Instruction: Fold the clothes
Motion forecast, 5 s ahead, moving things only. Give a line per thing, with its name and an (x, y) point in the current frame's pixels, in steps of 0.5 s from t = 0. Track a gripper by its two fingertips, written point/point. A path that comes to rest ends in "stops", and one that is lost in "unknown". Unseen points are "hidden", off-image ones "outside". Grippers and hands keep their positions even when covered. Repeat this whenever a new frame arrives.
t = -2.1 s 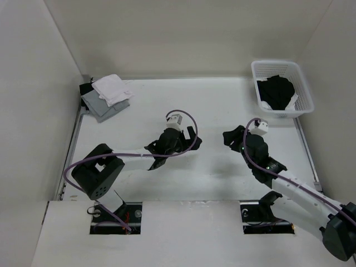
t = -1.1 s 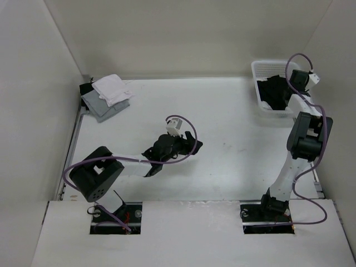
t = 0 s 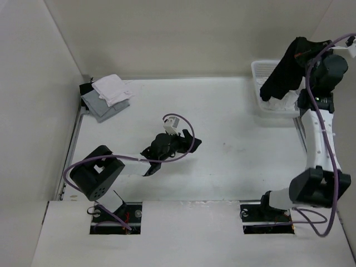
black tank top: (285, 71) (235, 120) (184, 169) (176, 175) (177, 175) (177, 175) (184, 161) (193, 142) (202, 124) stops
robot's left gripper: (189, 139)/(200, 140) (163, 131)/(173, 127) (139, 133)/(147, 125) (154, 150)/(159, 147) (172, 159)/(179, 160) (171, 158)/(174, 158) (154, 96)/(155, 95) (125, 80)/(127, 79) (125, 153)/(132, 146) (155, 131)/(163, 128) (161, 123)/(167, 122)
robot's right gripper: (301, 39)/(301, 39) (262, 34)/(262, 34) (204, 168)/(204, 168) (209, 149)/(209, 149) (215, 153)/(215, 153) (216, 156)/(216, 156) (212, 100)/(212, 100) (220, 106)/(220, 106) (219, 155)/(224, 158) (219, 159)/(221, 160) (218, 158)/(220, 159)

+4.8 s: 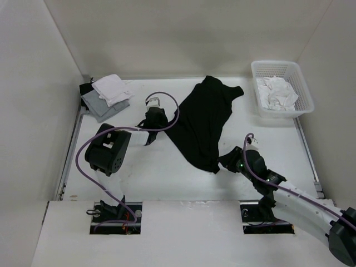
black tank top: (204, 121) (204, 121) (198, 125) (192, 128) (190, 130) (190, 130) (187, 126) (180, 118) (177, 124) (178, 81) (180, 63)
robot's left gripper: (160, 123)/(167, 122) (164, 125)/(168, 125) (163, 129)/(164, 129) (144, 140)/(145, 139) (137, 144)/(138, 143) (138, 144)/(140, 144) (139, 141)/(140, 140) (78, 82)/(79, 81) (106, 54)/(107, 53) (108, 31)/(109, 30) (111, 48)/(112, 47)
robot's right gripper: (218, 158)/(220, 159) (217, 156)/(220, 158) (217, 156)/(220, 157) (212, 172)/(218, 174) (208, 177)/(214, 178) (203, 175)/(207, 176) (205, 169)/(205, 169) (267, 102)/(267, 102) (242, 51)/(242, 51) (229, 20)/(229, 20) (246, 52)/(246, 52)

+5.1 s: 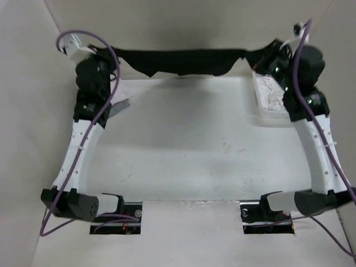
black tank top: (181, 61) (180, 103) (179, 144) (181, 128) (182, 119) (182, 120) (182, 120) (182, 120) (182, 120) (180, 124) (172, 144)
robot's left gripper: (111, 48)/(112, 47) (125, 135)/(126, 134) (130, 141)/(131, 141) (137, 85)/(138, 84) (138, 98)/(145, 92) (130, 137)/(139, 130) (135, 137)/(139, 133) (133, 136)/(136, 132) (134, 135)/(135, 134) (131, 128)/(132, 127) (94, 108)/(94, 108)
robot's right gripper: (246, 52)/(246, 52) (223, 164)/(223, 164) (222, 177)/(222, 177) (230, 110)/(230, 110) (223, 99)/(229, 104) (219, 144)/(224, 147) (217, 145)/(223, 149) (217, 146)/(220, 148) (215, 148)/(217, 149) (218, 146)/(218, 146) (251, 137)/(251, 137)

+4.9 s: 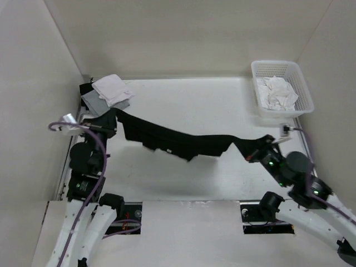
black tank top: (174, 140) (163, 163) (181, 150) (180, 140) (179, 144) (179, 148) (180, 149) (182, 149) (184, 149) (172, 149) (166, 149)
robot's left gripper: (112, 109)/(113, 108) (113, 114)/(114, 113) (137, 113)/(138, 113) (131, 115)/(132, 114) (124, 137)/(125, 136) (124, 155)/(127, 150) (149, 150)/(155, 147) (175, 146)/(181, 144) (171, 136)/(176, 135) (136, 129)/(141, 127) (134, 133)/(140, 129)
robot's right gripper: (234, 138)/(234, 138) (228, 136)/(228, 136) (220, 118)/(220, 118) (224, 122)/(224, 122) (227, 147)/(227, 147) (227, 160)/(231, 164) (220, 153)/(226, 158) (220, 154)/(220, 154) (217, 145)/(217, 145) (159, 143)/(159, 143) (160, 144)/(163, 144)

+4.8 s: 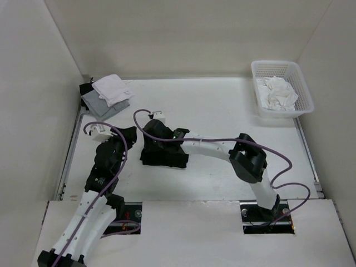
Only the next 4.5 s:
robot's left gripper: (129, 131)/(134, 127) (143, 141)/(148, 138) (141, 144)/(146, 141) (141, 144)/(146, 141) (143, 145)/(148, 142) (144, 145)/(150, 142) (134, 148)/(146, 141) (132, 149)/(148, 140) stops
robot's right gripper: (146, 146)/(155, 144) (159, 137)/(165, 136) (159, 149)/(162, 149) (150, 134)/(152, 135) (158, 133)/(159, 133) (151, 139)/(151, 139) (154, 135)/(161, 137) (209, 146)/(218, 147) (220, 149)/(231, 152) (221, 148)/(231, 152)

